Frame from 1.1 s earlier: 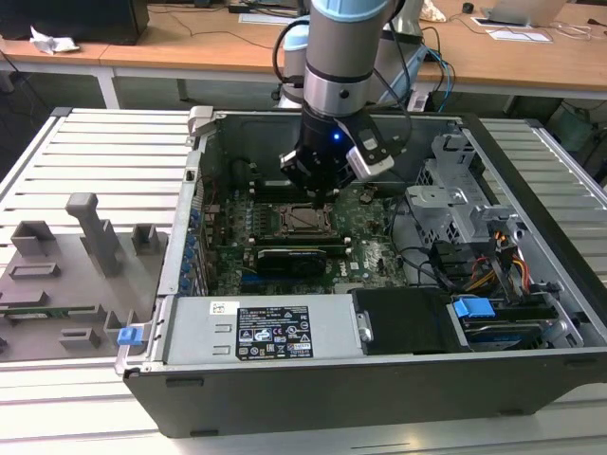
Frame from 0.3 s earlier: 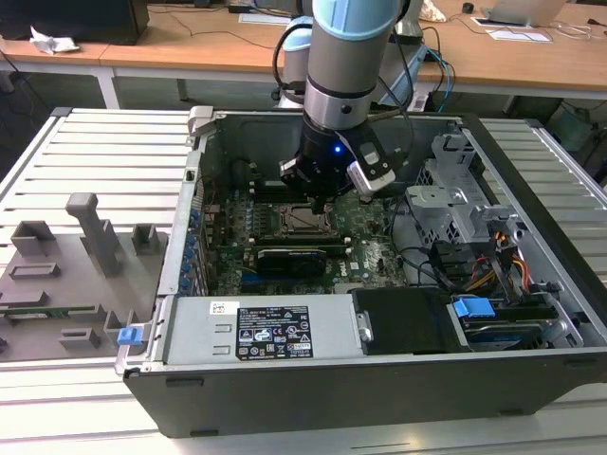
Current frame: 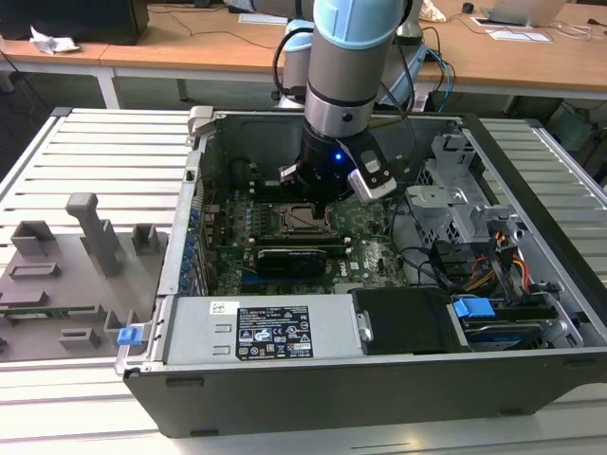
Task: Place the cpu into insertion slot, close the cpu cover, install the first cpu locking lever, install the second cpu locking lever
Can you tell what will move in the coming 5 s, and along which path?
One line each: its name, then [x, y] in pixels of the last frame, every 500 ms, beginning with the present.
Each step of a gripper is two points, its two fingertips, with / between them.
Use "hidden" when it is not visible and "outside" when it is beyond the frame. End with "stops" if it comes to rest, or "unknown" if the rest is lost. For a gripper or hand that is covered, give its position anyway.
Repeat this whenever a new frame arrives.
metal cpu locking lever: [329, 222] [323, 223] [318, 225] [313, 227] [311, 228] [309, 230] [307, 232] stops
gripper: [320, 219]/[319, 219] [311, 222]/[310, 222] [303, 225]/[303, 225] [297, 226]/[297, 226] [291, 231]/[291, 231] [289, 233]/[289, 233] [285, 234]/[284, 234] [283, 235]/[282, 236] stops

